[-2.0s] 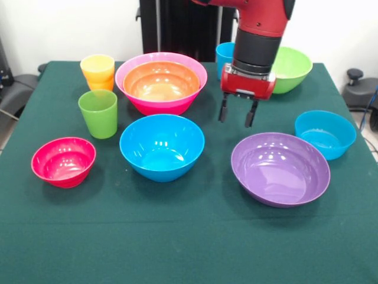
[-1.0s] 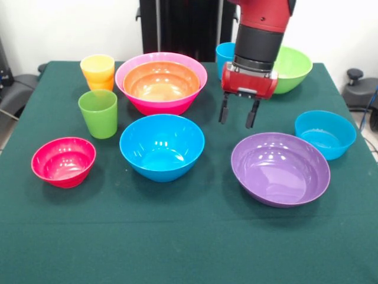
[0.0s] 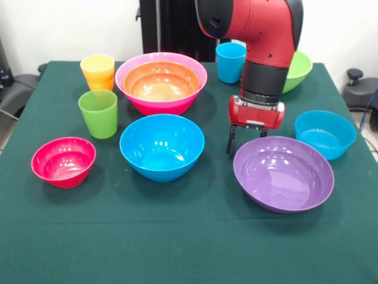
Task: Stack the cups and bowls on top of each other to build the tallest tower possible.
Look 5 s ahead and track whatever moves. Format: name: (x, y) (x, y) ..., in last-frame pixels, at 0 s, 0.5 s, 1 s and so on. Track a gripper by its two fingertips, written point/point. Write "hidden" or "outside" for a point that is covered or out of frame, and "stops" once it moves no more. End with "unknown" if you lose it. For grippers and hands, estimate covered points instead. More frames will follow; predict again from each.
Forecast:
gripper: (255, 157)/(236, 155) (258, 158)/(238, 155) (260, 135)/(239, 132) (267, 121)/(245, 118) (270, 121)/(247, 119) (272, 124)/(250, 121) (276, 122)/(253, 120) (278, 124)/(256, 121) (282, 133)/(258, 130) (282, 146)/(258, 143) (270, 173)/(248, 172)

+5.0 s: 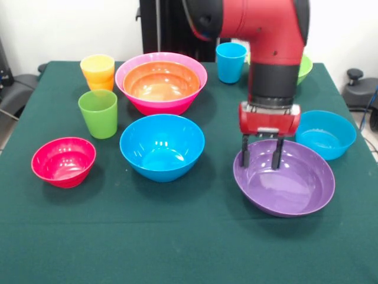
purple bowl: (284, 178) (270, 176) (270, 176) (270, 176) (270, 176) (270, 176) (271, 176) (274, 178) (281, 172) (285, 168) (275, 147)
gripper: (278, 161)/(255, 159) (267, 178)/(245, 177) (273, 170)/(251, 169) (289, 153)/(266, 153) (283, 149)/(260, 149) (254, 149)/(231, 148) (246, 146)/(224, 146) (255, 152)/(234, 151) (240, 153)/(237, 153) (240, 155)/(239, 155) (243, 152)/(242, 152)

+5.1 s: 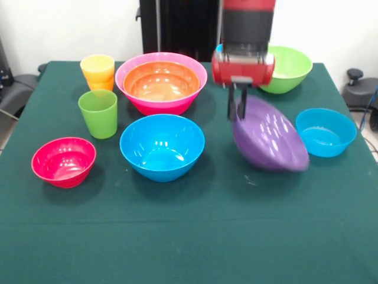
purple bowl: (269, 135) (275, 72) (302, 57) (301, 72) (289, 83) (290, 60) (289, 28) (269, 16) (249, 20) (235, 32) (206, 35)
gripper: (238, 119)/(238, 119) (237, 56)/(237, 56) (261, 30)/(261, 30) (261, 54)/(261, 54) (250, 72)/(250, 72) (253, 48)/(253, 48) outside outside outside (201, 7)/(201, 7) (169, 13)/(169, 13)

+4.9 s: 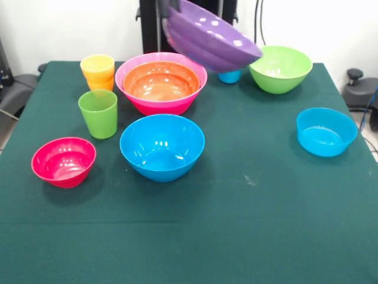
purple bowl: (211, 36) (153, 25) (138, 16) (148, 22) (158, 65) (161, 83) stops
gripper: (181, 13)/(181, 13) (111, 6)/(111, 6) outside outside outside outside outside outside outside/(194, 1) (271, 9)/(245, 16) (314, 32)/(286, 42)

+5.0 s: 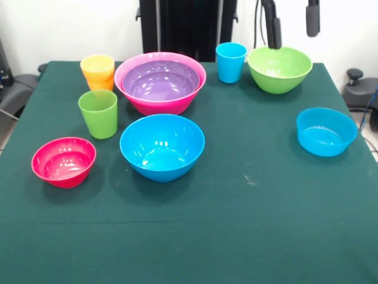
gripper: (314, 31)/(286, 40) (294, 63)/(264, 73) (274, 83)/(242, 93) (268, 92)/(236, 102) (263, 106)/(230, 116) (261, 116)/(230, 126) (225, 120)/(195, 131) (189, 115)/(160, 125) (198, 119)/(172, 129) (215, 117)/(191, 127) (219, 114)/(197, 123)

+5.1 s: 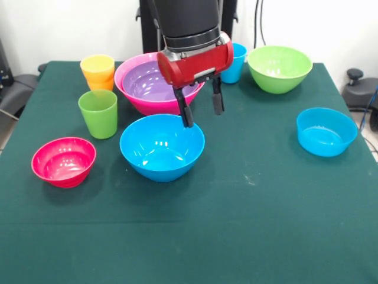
gripper: (220, 113)/(198, 123) (221, 114)/(199, 124) (229, 120)/(208, 130) (234, 125)/(214, 136) (233, 128)/(213, 139) (220, 131)/(200, 141) (209, 125)/(188, 133) (229, 131)/(210, 139) (233, 136)/(215, 144) (217, 137)/(196, 145) (208, 141)/(188, 148)

